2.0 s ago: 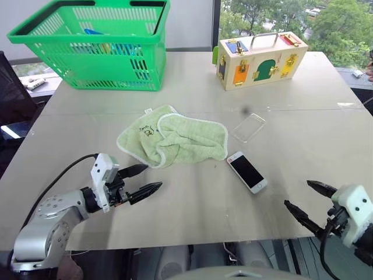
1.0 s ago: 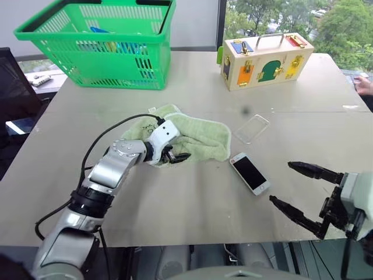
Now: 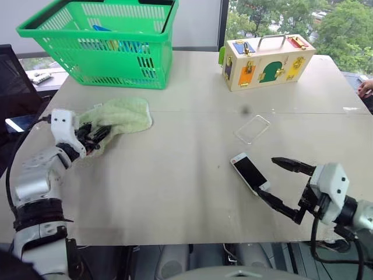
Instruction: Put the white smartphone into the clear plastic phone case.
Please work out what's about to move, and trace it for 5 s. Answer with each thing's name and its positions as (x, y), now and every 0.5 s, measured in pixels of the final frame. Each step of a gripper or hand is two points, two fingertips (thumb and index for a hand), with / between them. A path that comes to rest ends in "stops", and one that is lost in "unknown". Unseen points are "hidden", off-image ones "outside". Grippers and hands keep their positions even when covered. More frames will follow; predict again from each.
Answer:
clear plastic phone case: (252, 129) (252, 129) (252, 129) (252, 129) (245, 124) (209, 124) (194, 135) (190, 141) (191, 146) (195, 153) (197, 166)
left gripper: (105, 125)/(111, 127) (180, 126)/(190, 145) (217, 121)/(223, 143) (243, 123)/(248, 145) (245, 138)/(247, 142) (217, 136)/(219, 138) (197, 138)/(198, 148) (184, 136)/(184, 153) (191, 146)/(191, 159) (199, 161)/(201, 164) (203, 173)/(205, 176)
right gripper: (271, 159)/(255, 188) (272, 158)/(252, 177) (268, 161)/(247, 182) (272, 163)/(248, 181) (275, 164)/(251, 180) (269, 162)/(244, 183) (273, 156)/(255, 184) (285, 152)/(274, 184) (285, 146)/(276, 180) (281, 145)/(271, 178) (272, 135)/(266, 170)
human hand: (361, 89)/(360, 96) (365, 78)/(367, 85) outside outside outside outside outside outside outside outside outside

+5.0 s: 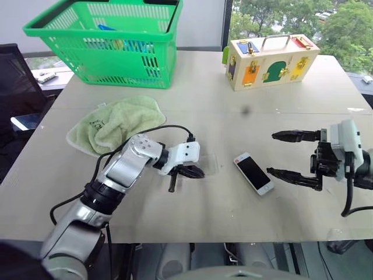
clear plastic phone case: (197, 166) (214, 167) (214, 167) (214, 167) (207, 169) (207, 170) (215, 167) (230, 164) (238, 161) stops
white smartphone: (249, 173) (249, 173) (249, 173) (254, 173) (256, 172) (281, 164) (288, 150) (282, 145) (271, 142) (256, 149) (245, 157)
left gripper: (203, 173)/(205, 176) (223, 172)/(224, 176) (217, 155)/(217, 182) (191, 149)/(192, 180) (189, 156)/(191, 186) (200, 168)/(203, 187) (216, 174)/(218, 177) (232, 170)/(234, 173) (236, 162)/(238, 169) (206, 146)/(215, 170) (186, 158)/(192, 184)
right gripper: (272, 135)/(266, 170) (274, 141)/(270, 174) (264, 146)/(255, 173) (260, 166)/(241, 179) (263, 167)/(247, 180) (287, 158)/(274, 172) (293, 144)/(282, 161) (286, 138)/(277, 157) (274, 135)/(268, 154) (255, 140)/(254, 160) (243, 146)/(246, 166)

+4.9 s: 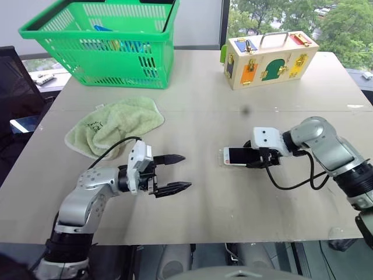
clear plastic phone case: (240, 160) (240, 160) (238, 161) (237, 161) (237, 162) (237, 162) (232, 162) (228, 165) (227, 166) stops
white smartphone: (245, 156) (244, 159) (242, 159) (241, 160) (241, 160) (241, 160) (234, 160) (228, 163) (227, 164) stops
left gripper: (186, 158)/(192, 184) (184, 157)/(191, 184) (189, 158)/(196, 185) (193, 155)/(200, 181) (198, 155)/(206, 176) (208, 159)/(211, 165) (209, 159)/(210, 161) (204, 159)/(206, 161) (207, 161)/(209, 163) (213, 163)/(214, 166) (215, 167)/(216, 169)
right gripper: (244, 146)/(246, 166) (242, 148)/(246, 168) (241, 149)/(245, 169) (240, 141)/(245, 161) (247, 152)/(248, 157) (263, 156)/(263, 159) (257, 158)/(256, 161) (254, 156)/(254, 159) (246, 158)/(246, 160) (236, 160)/(236, 163) (231, 163)/(230, 166)

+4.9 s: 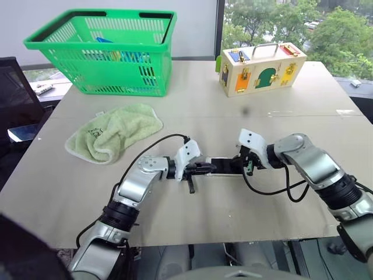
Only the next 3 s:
left gripper: (216, 166)/(217, 169) (214, 168)/(215, 170) (216, 167)/(217, 169) (216, 167)/(217, 169) (215, 168)/(216, 170) (212, 158)/(214, 162) (205, 134)/(214, 141)
right gripper: (231, 163)/(230, 166) (232, 165)/(231, 168) (237, 166)/(237, 169) (241, 168)/(241, 171) (241, 170)/(241, 173) (237, 166)/(236, 172) (238, 149)/(230, 165)

